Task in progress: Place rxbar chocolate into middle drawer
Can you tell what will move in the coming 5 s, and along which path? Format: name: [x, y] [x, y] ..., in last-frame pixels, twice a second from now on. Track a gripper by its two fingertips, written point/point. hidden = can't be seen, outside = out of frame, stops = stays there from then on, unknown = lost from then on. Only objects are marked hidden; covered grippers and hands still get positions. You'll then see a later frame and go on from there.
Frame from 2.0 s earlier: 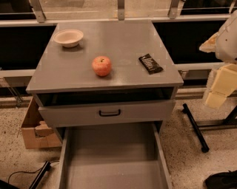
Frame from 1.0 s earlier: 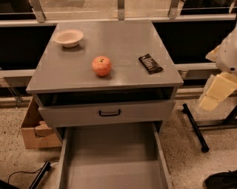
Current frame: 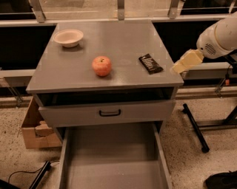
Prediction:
robot gripper with yellow fingers: [172, 71]/[198, 47] [169, 68]/[195, 44] [156, 62]/[181, 40] [147, 55]/[172, 36] [143, 57]/[167, 38] [136, 61]/[160, 42] [131, 65]/[154, 46] [132, 68]/[154, 49] [135, 66]/[154, 51] [139, 63]/[151, 53] [144, 60]/[147, 56]

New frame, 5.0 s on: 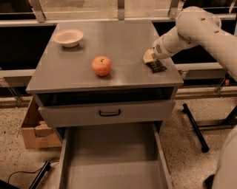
black rxbar chocolate bar: [154, 63] [154, 62] [160, 55] [169, 53] [177, 68] [180, 86] [179, 98] [172, 110] [165, 130] [155, 143] [145, 152]
robot gripper with yellow fingers: [144, 60]/[147, 56] [144, 58]/[147, 54] [148, 50]/[151, 46] [156, 46]/[160, 41] [163, 62]/[168, 55] [167, 80]/[173, 71] [167, 95]/[172, 83] [161, 107]/[166, 96] [154, 128]/[158, 116] [145, 142]/[149, 130] [136, 151]/[140, 140]

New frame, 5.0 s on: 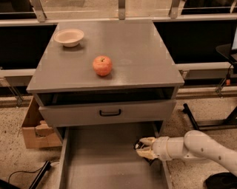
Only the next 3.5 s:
black rxbar chocolate bar: [145, 152] [139, 156] [136, 158] [134, 161] [132, 165] [130, 167] stops
robot gripper with yellow fingers: [136, 151]/[140, 140] [130, 155]/[134, 145] [127, 157]/[131, 147] [126, 159]/[129, 149] [124, 162]/[128, 151] [126, 171]/[134, 143] [129, 174]/[137, 140] [141, 185]/[141, 145]

